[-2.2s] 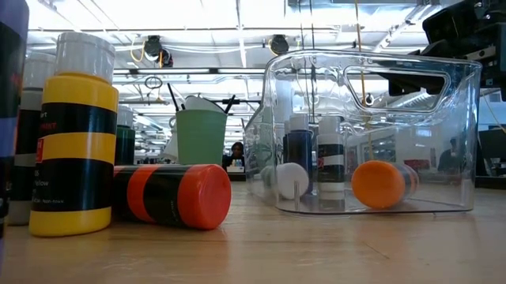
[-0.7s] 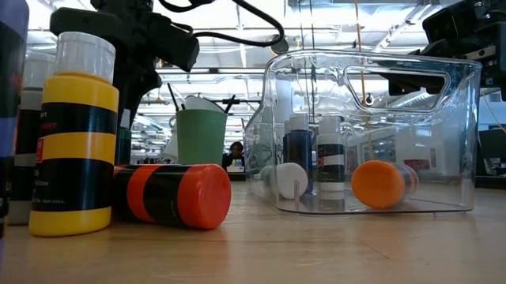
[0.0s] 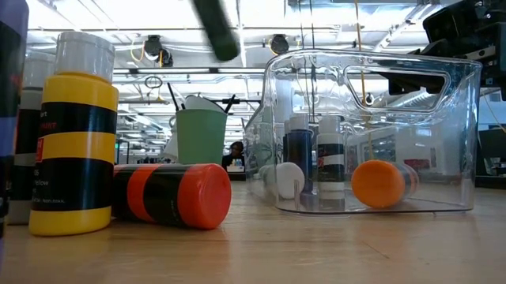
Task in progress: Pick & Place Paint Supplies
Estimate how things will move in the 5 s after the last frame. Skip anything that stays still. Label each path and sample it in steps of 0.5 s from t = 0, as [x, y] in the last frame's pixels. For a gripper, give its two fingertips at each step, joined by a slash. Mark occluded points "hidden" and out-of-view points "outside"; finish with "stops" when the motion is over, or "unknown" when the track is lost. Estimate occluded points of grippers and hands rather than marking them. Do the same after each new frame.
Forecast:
dark green paint bottle: [210, 16] [278, 56] [318, 90] [317, 127] [326, 154] [342, 153] stops
dark blue paint bottle: [299, 155] [299, 155] [299, 155] [297, 155] [299, 163] [307, 178] stops
left gripper: outside outside [291, 67]/[309, 63] [294, 105]/[313, 103] [304, 135]/[323, 135] [304, 130]/[322, 133] [233, 83]/[263, 89] [163, 37]/[204, 45] [91, 0]/[147, 12] [72, 0]/[142, 27] [53, 18]/[129, 62]

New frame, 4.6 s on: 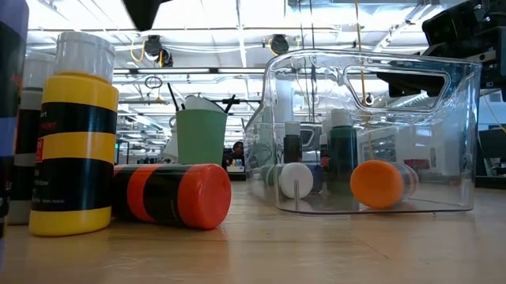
yellow paint bottle: [77, 138] [77, 138] [120, 95] [164, 51] [208, 8] [267, 80] [304, 135] [308, 151] stops
red paint bottle: [160, 194] [160, 194] [171, 193] [183, 192] [195, 192] [157, 196] [150, 196] [185, 193] [161, 196] [153, 197] [179, 194]
left gripper: [71, 0]/[143, 31] [49, 22]/[126, 69] outside outside outside outside [294, 92]/[304, 94] [300, 106]/[315, 112] [245, 25]/[260, 41] outside [45, 15]/[89, 45]
right gripper: [376, 75]/[392, 95] [376, 75]/[392, 95] [376, 75]/[392, 95] [376, 75]/[392, 95] [376, 75]/[392, 95] [377, 77]/[393, 99] [377, 78]/[393, 102] stops

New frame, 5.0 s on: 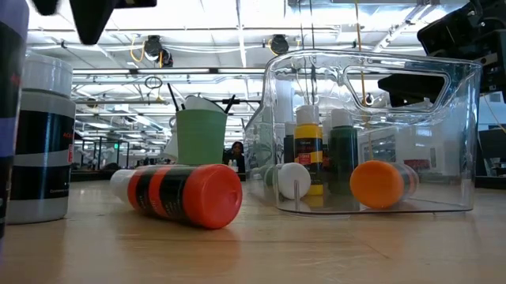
yellow paint bottle: [308, 151] [308, 151] [308, 151] [308, 151] [308, 151] [308, 151] [303, 151] [294, 166] [300, 169] stops
gray paint bottle: [38, 140] [38, 140] [38, 140] [40, 140] [248, 25] [310, 71] [322, 132] [341, 148] [345, 155] stops
red paint bottle: [179, 194] [161, 196] [157, 197] [173, 195] [163, 196] stops
left gripper: [45, 15]/[89, 45] [12, 67]/[74, 95] [17, 77]/[79, 105] [33, 85]/[74, 103] outside [292, 66]/[310, 62] [297, 100]/[315, 98] [318, 121]/[337, 121] [313, 131]/[332, 133] [235, 96]/[253, 99] [157, 60]/[174, 66]

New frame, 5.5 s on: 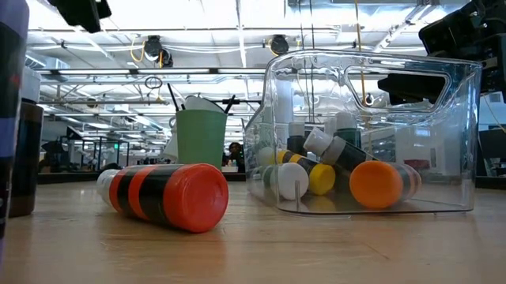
left gripper: [79, 25]/[95, 32] [94, 38]/[114, 47] [109, 50]/[132, 63] [129, 62]/[146, 71] [150, 62]/[158, 66] [168, 65]/[178, 69] [170, 83]/[182, 87] [161, 86]/[171, 91] stops
right gripper: [378, 84]/[394, 105] [378, 84]/[394, 105] [378, 84]/[394, 105] [378, 84]/[394, 105] [379, 86]/[394, 106] [364, 73]/[378, 83] [308, 64]/[324, 64] [284, 97]/[305, 93] [289, 131]/[309, 127] [297, 146]/[315, 142] [303, 139]/[321, 136]

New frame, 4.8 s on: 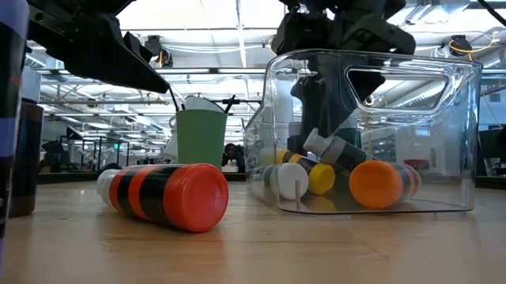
yellow paint bottle: [300, 169] [305, 171] [309, 172] [315, 176] [322, 181] [323, 181] [323, 181] [323, 181] [317, 181] stops
gray paint bottle: [345, 155] [340, 146] [335, 137] [336, 130] [348, 131] [354, 135] [360, 146] [383, 160] hidden hidden hidden
orange paint bottle: [385, 184] [385, 184] [385, 184] [385, 184] [385, 184] [385, 184] [388, 184] [396, 184] stops
left gripper: [158, 86]/[168, 91] [158, 86]/[167, 91] [158, 87]/[167, 92] [155, 86]/[164, 91] [154, 82]/[163, 88] [157, 80]/[166, 85] [157, 80]/[167, 85] [157, 80]/[167, 85] [157, 80]/[167, 85] [146, 82]/[174, 86] [149, 77]/[191, 78]
right gripper: [304, 145]/[323, 140] [301, 130]/[317, 130] [298, 115]/[311, 119] [306, 104]/[315, 110] [324, 104]/[336, 105] [330, 108]/[345, 106] [329, 108]/[347, 111] [330, 107]/[360, 117] [339, 69]/[364, 71] [365, 68]/[382, 85] [380, 69]/[393, 98]

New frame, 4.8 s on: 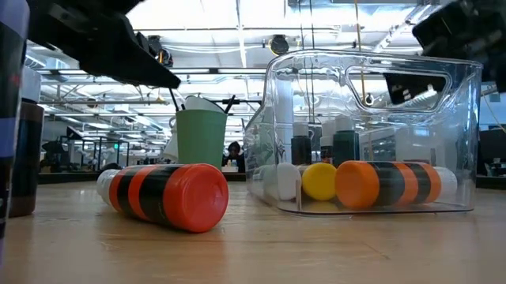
brown paint bottle: [13, 142] [13, 142] [13, 142] [13, 142] [13, 142] [13, 140] [8, 174] hidden hidden hidden [8, 183]
left gripper: [138, 84]/[179, 86] [164, 66]/[209, 65] [120, 69]/[153, 87] [43, 68]/[83, 80] [6, 76]/[49, 86] [10, 86]/[57, 103] [20, 100]/[62, 124] [41, 103]/[70, 132] [36, 103]/[66, 130] [49, 117]/[58, 119] [105, 128]/[120, 129]
right gripper: [383, 74]/[394, 103] [376, 62]/[392, 90] [368, 77]/[392, 98] [369, 79]/[393, 101] [369, 83]/[394, 104] stops

